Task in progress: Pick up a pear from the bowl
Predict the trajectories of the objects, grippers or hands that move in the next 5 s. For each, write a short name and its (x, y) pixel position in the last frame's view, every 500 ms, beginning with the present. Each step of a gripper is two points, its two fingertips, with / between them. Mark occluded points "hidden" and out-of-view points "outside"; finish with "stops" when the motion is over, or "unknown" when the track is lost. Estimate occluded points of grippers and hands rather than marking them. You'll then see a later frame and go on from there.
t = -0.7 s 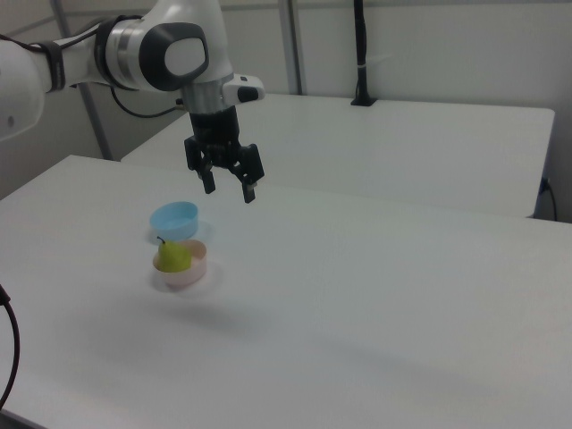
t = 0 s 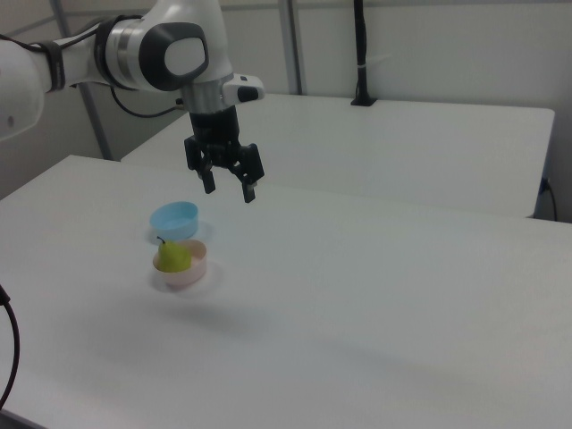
green pear: (174, 257) (174, 257) (174, 257) (174, 257) (174, 257) (174, 255) (175, 247) (177, 240) (223, 244) (256, 255) (266, 275)
gripper: (249, 201)/(213, 192) (244, 198)/(207, 190) (209, 196)/(172, 190) (183, 229)/(145, 227) (184, 251)/(149, 250) (189, 258)/(161, 257) (190, 261)/(166, 259) (193, 241)/(169, 239) (242, 233)/(217, 229) (274, 260)/(249, 254) (279, 274)/(249, 267)

